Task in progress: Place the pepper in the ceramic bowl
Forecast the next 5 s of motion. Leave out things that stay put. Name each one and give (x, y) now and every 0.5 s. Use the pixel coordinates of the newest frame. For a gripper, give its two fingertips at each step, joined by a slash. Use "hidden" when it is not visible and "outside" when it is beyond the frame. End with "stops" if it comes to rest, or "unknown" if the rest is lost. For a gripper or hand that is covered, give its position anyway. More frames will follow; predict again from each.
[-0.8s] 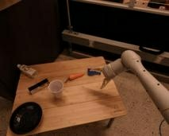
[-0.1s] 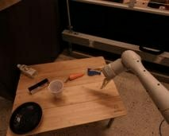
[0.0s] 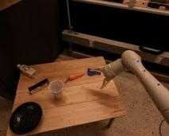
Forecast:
robot's right gripper: (101, 86)/(92, 70) (101, 86)/(92, 70) (101, 86)/(92, 70) (100, 83)/(91, 67) (93, 70)/(84, 56) (87, 71)/(78, 57) (82, 74)/(73, 61) (79, 78)/(70, 65) (78, 80)/(70, 68) (77, 80)/(70, 70) (75, 78)/(72, 75)

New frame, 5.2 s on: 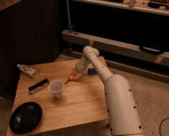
orange toy carrot: (73, 77) (72, 76) (69, 72) (58, 70) (42, 73) (28, 84) (23, 92) (24, 103) (24, 105) (25, 106) (26, 107)
robot's right gripper: (74, 78)/(73, 75) (74, 76)/(72, 74) (71, 73)/(69, 71) (62, 68)/(59, 65) (43, 73)/(39, 71) (29, 84)/(24, 83) (24, 93)/(18, 92) (26, 105)/(20, 106) (26, 104)/(21, 104) (26, 104)/(21, 105) (31, 105)/(17, 106)

